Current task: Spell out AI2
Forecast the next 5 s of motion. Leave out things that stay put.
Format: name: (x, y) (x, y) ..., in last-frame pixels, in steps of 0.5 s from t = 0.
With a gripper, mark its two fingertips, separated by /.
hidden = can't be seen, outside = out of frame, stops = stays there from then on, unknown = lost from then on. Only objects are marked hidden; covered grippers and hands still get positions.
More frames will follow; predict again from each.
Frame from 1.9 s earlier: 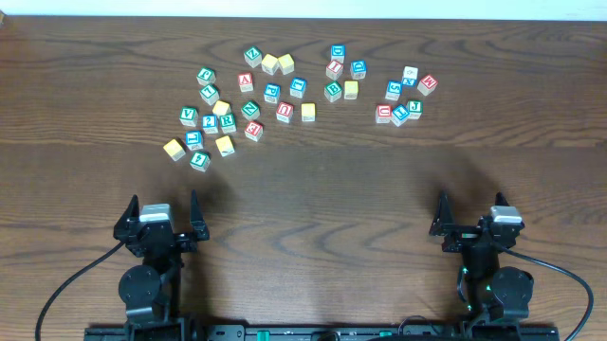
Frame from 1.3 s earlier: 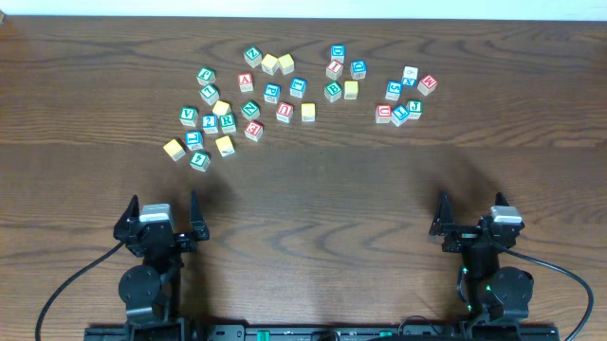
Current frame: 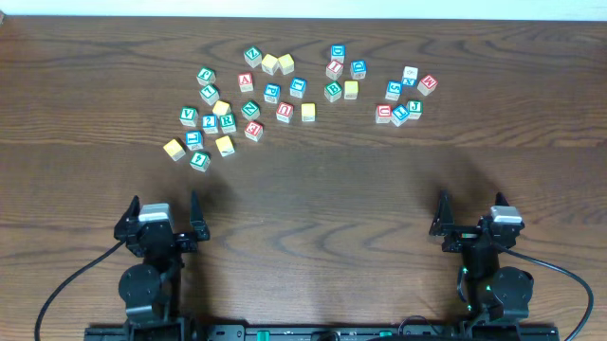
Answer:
robot's left gripper: (137, 197)/(191, 193) (130, 153)/(188, 155) (153, 129)/(203, 132) (171, 133)/(215, 133) (176, 107)/(220, 106) (194, 42)/(244, 48) (221, 56)/(254, 59) (212, 55)/(239, 55) (217, 74)/(241, 72) (221, 69)/(245, 67) (234, 79)/(249, 78)
robot's right gripper: (443, 191)/(495, 193) (443, 191)/(495, 193) (445, 190)/(497, 191) (432, 188)/(484, 180) (420, 123)/(471, 107) (377, 57)/(418, 42) (331, 42)/(365, 24) (310, 34)/(337, 35) (314, 47)/(338, 51) (325, 48)/(349, 53) (324, 49)/(350, 54)

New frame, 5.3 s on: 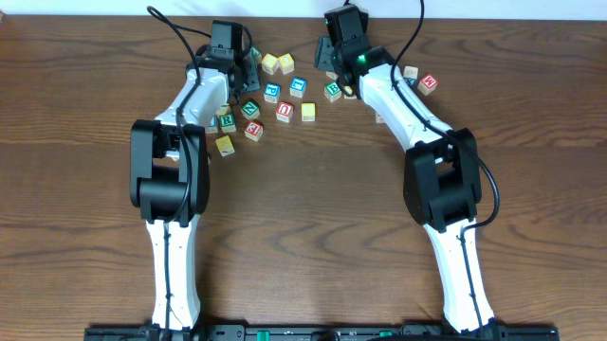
red letter A block: hidden (239, 92) (262, 151) (263, 165) hidden (276, 180) hidden hidden hidden (301, 173) (301, 173)
robot's left gripper: (237, 78)/(247, 77) (228, 85)/(239, 84) (256, 154)/(267, 153) (249, 153)/(261, 153) (264, 171)/(275, 170) (271, 171)/(282, 170) (291, 155)/(301, 153) (296, 167)/(307, 167) (291, 167)/(311, 167) (246, 137)/(271, 134) (204, 135)/(229, 128)
robot's right gripper: (324, 49)/(350, 54) (324, 49)/(350, 55) (328, 50)/(354, 55) (335, 47)/(363, 54) (330, 50)/(359, 57) (328, 51)/(357, 58) (328, 52)/(358, 59) (329, 52)/(361, 59) (329, 51)/(361, 58) (328, 46)/(349, 50) (322, 57)/(342, 62)

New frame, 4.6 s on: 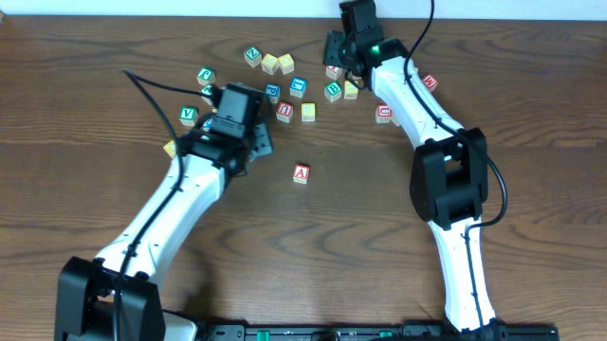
red letter I block: (334, 69) hidden hidden hidden hidden hidden (347, 73) (340, 89) (329, 115) (322, 131) (321, 131)
robot's left gripper: (233, 135)/(258, 131) (204, 135)/(229, 128) (203, 135)/(229, 128) (203, 135)/(229, 128) (196, 137)/(236, 126) stops
robot's right gripper: (328, 47)/(347, 51) (322, 58)/(342, 63) (324, 62)/(341, 67) (326, 64)/(339, 68) (327, 65)/(338, 68) (329, 65)/(338, 67) (338, 48)/(346, 49) (344, 97)/(356, 97) (336, 99)/(349, 99) (328, 121)/(329, 121) (327, 122)/(327, 122)

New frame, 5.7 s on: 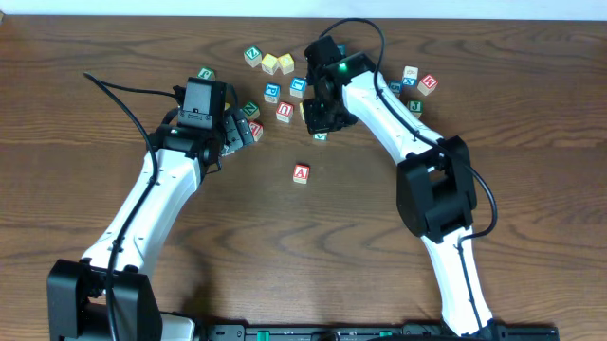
red letter I block: (321, 132) hidden hidden hidden (320, 134) (320, 134) (320, 134) (324, 139) (329, 148) (325, 170) (324, 158)
robot's right gripper: (319, 128)/(319, 128) (319, 133)/(319, 133) (317, 145)/(317, 145) (311, 131)/(316, 130) (310, 116)/(331, 115) (312, 124)/(328, 125) (312, 128)/(326, 128) (318, 135)/(326, 135) (324, 149)/(333, 148) (320, 170)/(329, 169) (320, 158)/(330, 157)

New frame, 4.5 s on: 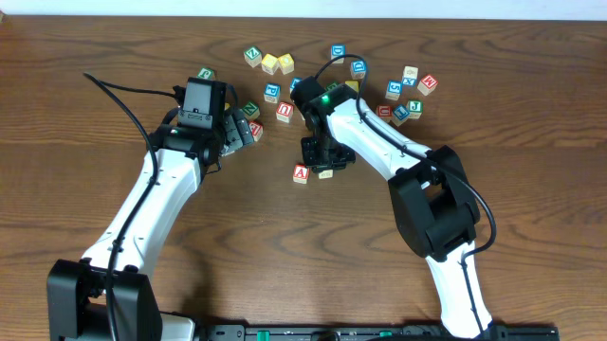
red letter A block: (301, 173) (301, 173) (301, 173) (301, 173) (301, 173) (301, 173) (301, 173) (301, 173) (303, 168) (307, 160) (311, 152)
red letter I block: (325, 170) (324, 158) (330, 151) (331, 150) (331, 150) hidden hidden hidden hidden hidden (331, 150)
robot's left gripper: (194, 138)/(237, 127) (194, 138)/(237, 127) (194, 138)/(237, 127) (194, 138)/(237, 127) (194, 137)/(237, 126) (146, 144)/(190, 129) (141, 147)/(185, 131) stops
robot's right gripper: (320, 170)/(329, 169) (320, 158)/(330, 157) (326, 151)/(336, 151) (323, 150)/(342, 150) (311, 121)/(335, 121) (287, 158)/(308, 155) (291, 170)/(312, 168) (293, 176)/(308, 174) (296, 168)/(306, 167) (298, 163)/(306, 162) (306, 145)/(315, 145)

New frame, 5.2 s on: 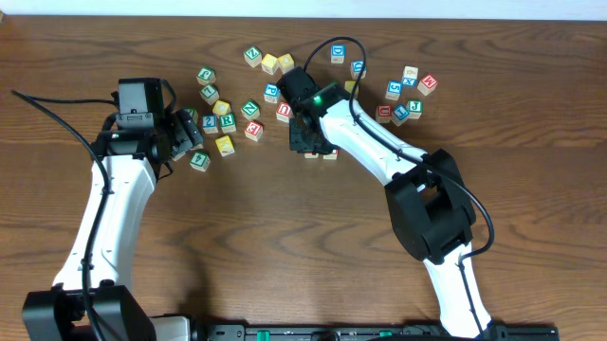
robot's left gripper: (141, 147)/(185, 131) (141, 147)/(185, 131) (153, 136)/(191, 121) (191, 109)/(213, 104) (196, 114)/(215, 110) (192, 111)/(211, 108) (195, 120)/(214, 118) (199, 122)/(209, 120) (199, 123)/(209, 122) (196, 119)/(207, 117) (241, 108)/(253, 108)
robot's right gripper: (306, 145)/(317, 144) (304, 146)/(320, 145) (307, 109)/(330, 109) (334, 98)/(360, 100) (336, 104)/(363, 105) (337, 109)/(365, 109) (340, 109)/(370, 109) (341, 108)/(373, 108) (341, 108)/(374, 108) (339, 107)/(377, 107) (379, 87)/(418, 94)

